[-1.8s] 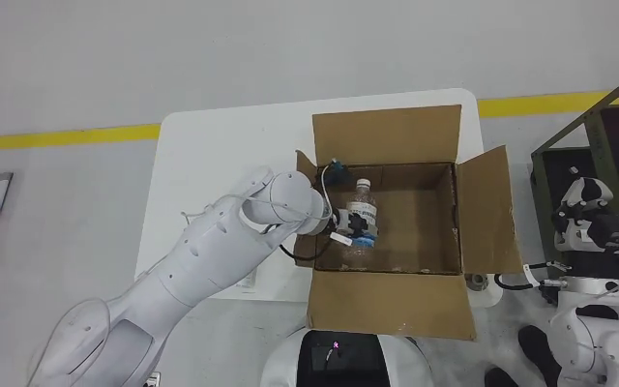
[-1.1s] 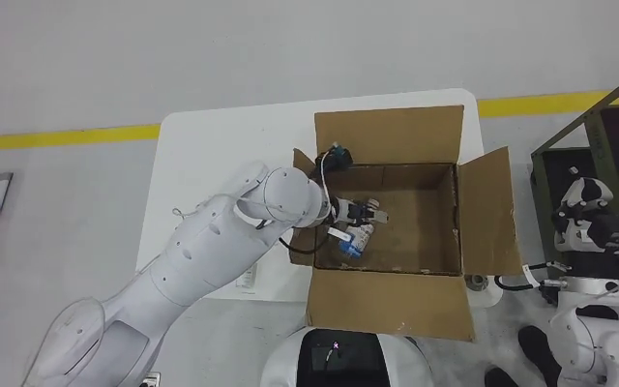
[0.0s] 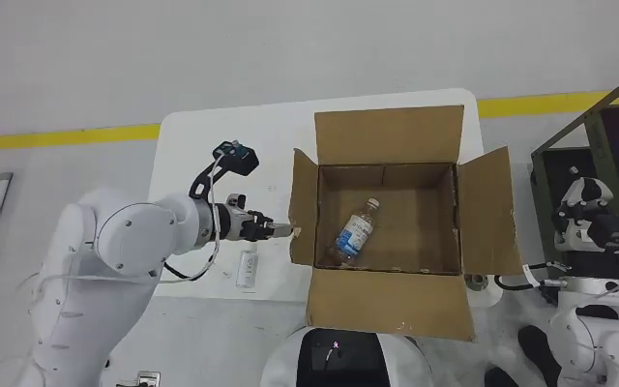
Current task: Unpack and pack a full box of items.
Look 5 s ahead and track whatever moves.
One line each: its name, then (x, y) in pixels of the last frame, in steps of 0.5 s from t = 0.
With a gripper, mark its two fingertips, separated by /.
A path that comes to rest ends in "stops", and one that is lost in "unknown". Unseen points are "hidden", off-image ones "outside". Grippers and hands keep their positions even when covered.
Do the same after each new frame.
robot's left gripper: (240, 206)/(295, 232) (226, 218)/(280, 240) (216, 231)/(270, 251) (216, 274)/(269, 295) (216, 274)/(269, 295) (203, 277)/(256, 294) (204, 280)/(255, 297) (225, 268)/(272, 289) (225, 262)/(272, 280) (223, 258)/(269, 273) (233, 261)/(259, 270)

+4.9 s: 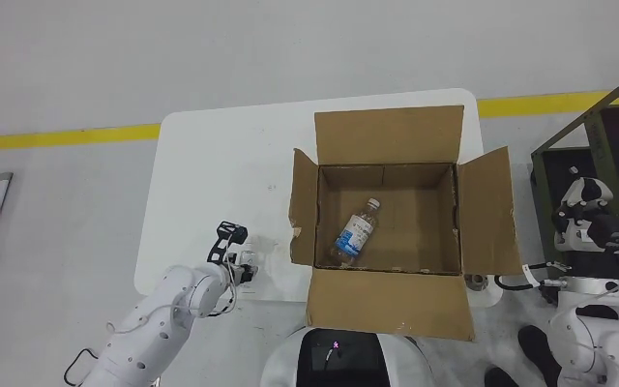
small white spray bottle: (247, 263) (243, 246) (239, 228) (234, 189) (249, 168) (298, 132) (341, 125) (365, 136) (412, 165) (407, 194) (401, 223)
robot's left gripper: (231, 261)/(260, 271) (237, 263)/(254, 269) (234, 232)/(247, 236) (231, 194)/(246, 200) (233, 189)/(249, 196) (303, 127)/(320, 140) (336, 131)/(353, 145) (360, 135)/(376, 150) (409, 173)/(425, 187) (411, 185)/(426, 198) (393, 231)/(408, 240)

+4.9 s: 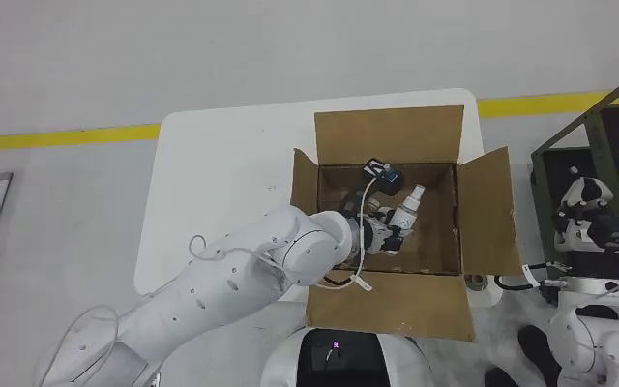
clear water bottle with blue label: (354, 234) hidden hidden hidden hidden (343, 232) (324, 228) stops
small white spray bottle: (403, 218) (388, 229) (383, 228) (380, 227) (377, 227) (370, 226) (345, 220) (355, 223) (351, 222) stops
cardboard box: (388, 219) (388, 219) (388, 219) (384, 218) (380, 218) (372, 217) (350, 211) stops
robot's left gripper: (396, 223)/(411, 233) (381, 235)/(395, 242) (362, 228)/(400, 247) (370, 199)/(427, 238) (345, 164)/(412, 207) (328, 168)/(393, 207) (319, 163)/(385, 201) (254, 150)/(322, 191) (236, 150)/(307, 188) stops
robot's right gripper: (577, 176)/(578, 176) (577, 176)/(578, 176) (577, 176)/(578, 176) (548, 201)/(548, 201) (471, 206)/(471, 206) (442, 204)/(442, 204) (438, 187)/(438, 186) (505, 191)/(506, 191) (496, 214)/(497, 214) (496, 214)/(497, 214) (488, 220)/(488, 220)

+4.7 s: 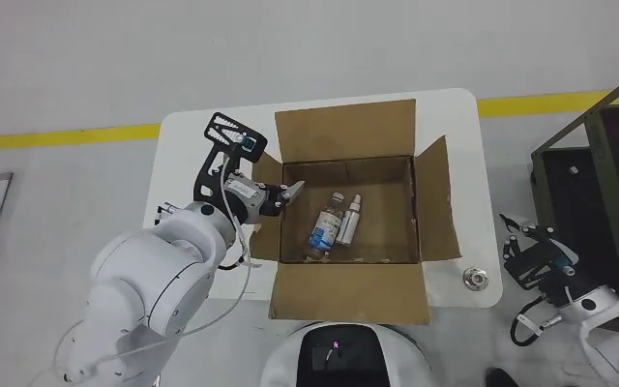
robot's right gripper: (496, 214)/(497, 214) (468, 231)/(469, 231) (471, 228)/(471, 228) (516, 243)/(516, 242) (516, 245)/(516, 244) (523, 267)/(523, 267) (517, 271)/(517, 271) (500, 284)/(500, 284) (479, 291)/(498, 273) (473, 290)/(490, 273) (468, 288)/(484, 272)

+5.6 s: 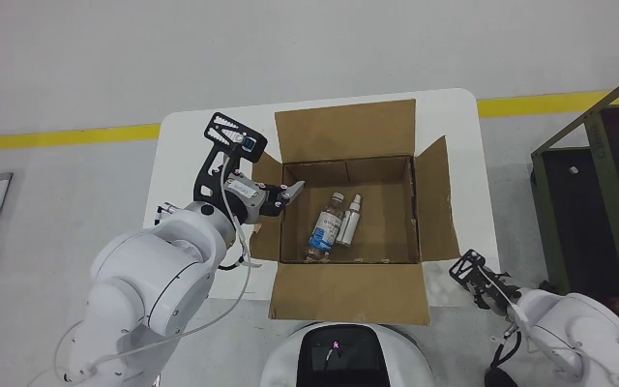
round metal flange: (472, 277) (476, 270) (507, 231) (508, 224) (468, 194) (432, 187) (403, 202) (376, 217) (370, 220) (366, 223) (366, 228)
robot's left gripper: (236, 150)/(307, 188) (236, 150)/(307, 188) (236, 150)/(307, 188) (235, 150)/(306, 187) (177, 118)/(261, 145) stops
robot's right gripper: (468, 287)/(480, 275) (474, 277)/(480, 272) (509, 234)/(518, 228) (509, 229)/(517, 222) (481, 187)/(490, 180) (406, 196)/(414, 189) (390, 216)/(397, 210) (372, 218)/(378, 212) (361, 220)/(367, 215) (361, 225)/(368, 217) (345, 225)/(384, 188)

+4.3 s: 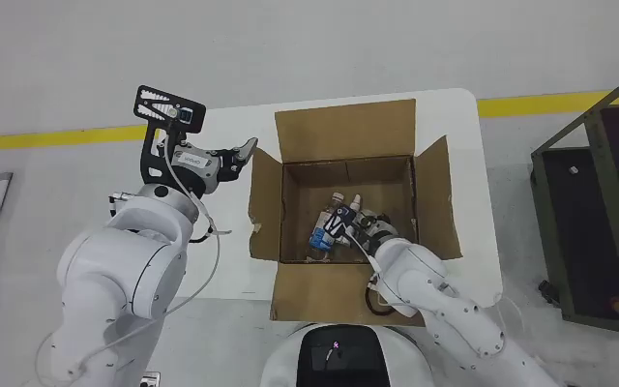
robot's left gripper: (177, 118)/(261, 145) (177, 118)/(261, 145) (177, 118)/(261, 145) (177, 118)/(261, 145) (178, 146)/(231, 161) (228, 196)/(228, 196) (262, 190)/(262, 190) (302, 191)/(303, 192) (323, 213)/(323, 214) (325, 207)/(325, 208) (321, 216)/(322, 216)
robot's right gripper: (361, 224)/(366, 218) (351, 236)/(381, 201) (371, 173)/(396, 155) (479, 154)/(480, 154) (468, 191)/(468, 190) (425, 204)/(425, 204) (394, 217)/(394, 216) (453, 180)/(453, 179) (475, 187)/(476, 187) (469, 187)/(469, 187) (468, 188)/(469, 188)

